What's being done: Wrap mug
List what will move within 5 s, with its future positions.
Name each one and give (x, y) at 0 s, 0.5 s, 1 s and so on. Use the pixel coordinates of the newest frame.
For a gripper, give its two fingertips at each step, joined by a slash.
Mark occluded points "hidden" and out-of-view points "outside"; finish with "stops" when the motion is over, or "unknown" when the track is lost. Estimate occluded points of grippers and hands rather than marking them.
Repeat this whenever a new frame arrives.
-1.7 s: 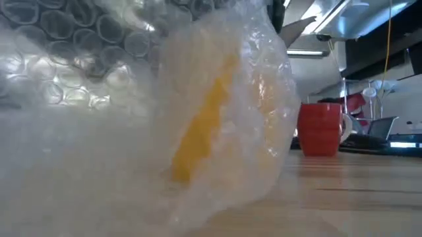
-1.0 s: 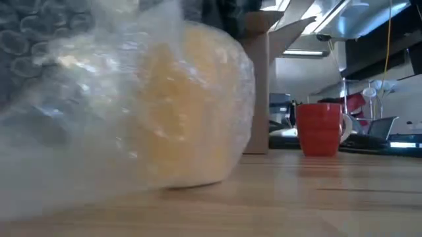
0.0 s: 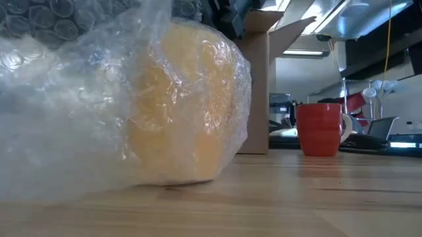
yellow mug: (183, 105) (189, 108) (194, 111) (200, 112) (207, 114) (203, 115) (193, 114) (187, 113) (191, 113) (196, 115) (196, 115)
clear bubble wrap sheet: (119, 97) (121, 99) (122, 100) (122, 99) (135, 99) (158, 97) (154, 102) (158, 103) (166, 103) (172, 104) (172, 105)
left gripper: (79, 59)/(59, 53) (92, 68)/(74, 64) (103, 76)/(87, 73) (109, 78)/(92, 78) (109, 69)/(92, 74) (82, 54)/(40, 79) (99, 53)/(64, 77) (142, 48)/(99, 75) (158, 46)/(111, 76) (162, 49)/(119, 76) (161, 48)/(113, 75)
right gripper: (201, 46)/(234, 53) (203, 52)/(240, 60) (204, 56)/(244, 66) outside (194, 40)/(254, 32) (208, 76)/(254, 72) (198, 76)/(247, 84) (191, 76)/(243, 92) (184, 52)/(247, 61) (172, 23)/(250, 23) (167, 43)/(242, 46)

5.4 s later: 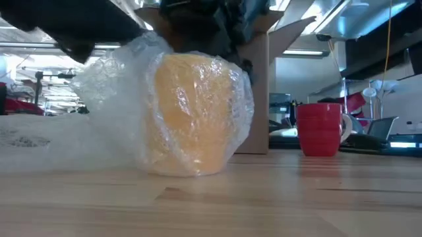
yellow mug: (192, 115) (190, 113) (186, 111) (185, 110) (185, 110) (186, 109) (184, 109) (180, 109) stops
clear bubble wrap sheet: (168, 105) (166, 104) (167, 102) (160, 98) (157, 96) (158, 97) (150, 97) (140, 96) (132, 95) (132, 95) (142, 105)
left gripper: (152, 41)/(86, 64) (149, 42)/(85, 64) (138, 51)/(104, 59) (130, 47)/(109, 48) (126, 45)/(106, 45) (125, 46)/(105, 46) (112, 38)/(79, 46) (96, 27)/(46, 45) (83, 16)/(23, 42) (86, 7)/(40, 30) (135, 58)/(105, 58)
right gripper: (191, 72)/(249, 79) (188, 70)/(228, 74) (185, 66)/(219, 70) (182, 53)/(244, 58) (234, 48)/(285, 35) (253, 42)/(304, 24) (258, 52)/(318, 28) (262, 66)/(332, 34) (284, 66)/(354, 34) (373, 8)/(412, 13) (274, 103)/(343, 121)

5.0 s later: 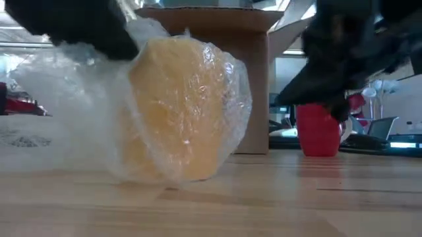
yellow mug: (177, 109) (171, 109) (183, 109) (187, 109) (188, 109) (190, 110) (193, 110) (197, 111) (198, 112) (200, 111) (204, 111)
clear bubble wrap sheet: (142, 105) (146, 105) (187, 108) (203, 110) (201, 111) (198, 113) (200, 113) (208, 111) (213, 111) (216, 111) (218, 112)
left gripper: (135, 58)/(105, 58) (99, 120)/(109, 105) (120, 98)/(125, 82) (102, 62)/(119, 40) (105, 47)/(116, 31) (138, 51)/(124, 53) (160, 53)/(132, 67) (166, 55)/(139, 70) (118, 39)/(118, 30) (74, 51)/(98, 26) (57, 90)/(90, 63)
right gripper: (274, 103)/(343, 121) (241, 115)/(295, 133) (256, 109)/(335, 133) (296, 83)/(382, 106) (309, 78)/(396, 96) (295, 97)/(383, 109) (273, 96)/(356, 105) (240, 68)/(307, 74) (216, 56)/(277, 60) (202, 61)/(256, 62) (191, 69)/(231, 66)

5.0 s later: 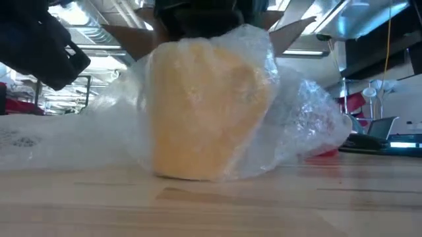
yellow mug: (204, 111) (265, 111) (298, 112) (287, 111) (282, 110) (279, 109) (278, 109) (278, 109) (278, 109) (275, 109) (272, 110)
clear bubble wrap sheet: (218, 112) (257, 112) (276, 111) (266, 109) (258, 108) (250, 107) (247, 107) (247, 107) (247, 107) (241, 106) (235, 106)
left gripper: (57, 90)/(90, 63) (51, 110)/(88, 80) (74, 131)/(101, 94) (140, 154)/(135, 104) (163, 116)/(142, 97) (176, 64)/(142, 86) (179, 43)/(140, 83) (176, 44)/(138, 84) (173, 45)/(135, 84) (170, 55)/(148, 71) (167, 66)/(161, 57)
right gripper: (191, 69)/(231, 66) (249, 73)/(284, 70) (279, 73)/(311, 70) (266, 67)/(296, 64) (254, 62)/(284, 57) (242, 58)/(272, 49) outside outside outside outside outside

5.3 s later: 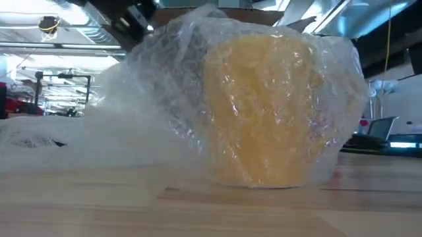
clear bubble wrap sheet: (231, 105) (228, 107) (228, 107) (234, 104) (241, 102) (241, 102) (234, 102) stops
clear bubble wrap sheet: (69, 142) (69, 142) (69, 142) (74, 137) (99, 107) (82, 79) (79, 80) (80, 81) (80, 82) (76, 120) (73, 129)
left gripper: (165, 72)/(168, 49) (70, 70)/(96, 59) (73, 132)/(87, 82) (96, 105)/(115, 89) (135, 76)/(148, 63) (162, 43)/(171, 30) (142, 53)/(158, 36) (145, 53)/(162, 38) (148, 53)/(165, 40) (122, 102)/(138, 89) (129, 125)/(142, 109)
right gripper: outside outside outside (409, 72)/(421, 79) (399, 66)/(412, 99) (343, 56)/(409, 112) (274, 33)/(343, 76) (252, 35)/(307, 59) (231, 36)/(270, 43) (257, 53)/(290, 53) (247, 59)/(280, 59)

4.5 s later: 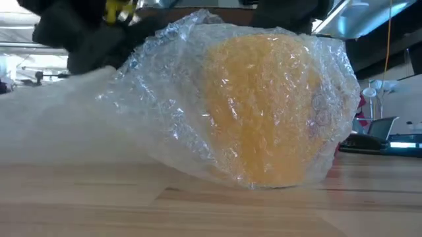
yellow mug: (268, 111) (268, 111) (279, 110) (290, 109) (307, 106) (318, 101) (301, 94) (305, 95) (309, 99) (312, 101) (313, 103)
clear bubble wrap sheet: (232, 102) (231, 102) (249, 102) (266, 102) (289, 101) (311, 96) (315, 94) (316, 98) (318, 101) stops
clear bubble wrap sheet: (76, 120) (73, 129) (76, 135) (80, 141) (89, 145) (99, 146) (99, 147) (100, 148) stops
left gripper: (122, 102)/(138, 89) (129, 125)/(142, 109) (148, 133)/(142, 121) (167, 140)/(142, 132) (195, 122)/(164, 119) (221, 70)/(194, 82) (221, 46)/(191, 75) (221, 49)/(195, 79) (222, 47)/(196, 81) (222, 51)/(196, 86) (224, 62)/(194, 91)
right gripper: (257, 53)/(290, 53) (247, 59)/(280, 59) (259, 57)/(294, 57) (270, 54)/(308, 54) (293, 49)/(332, 47) (314, 31)/(353, 29) outside outside outside outside outside

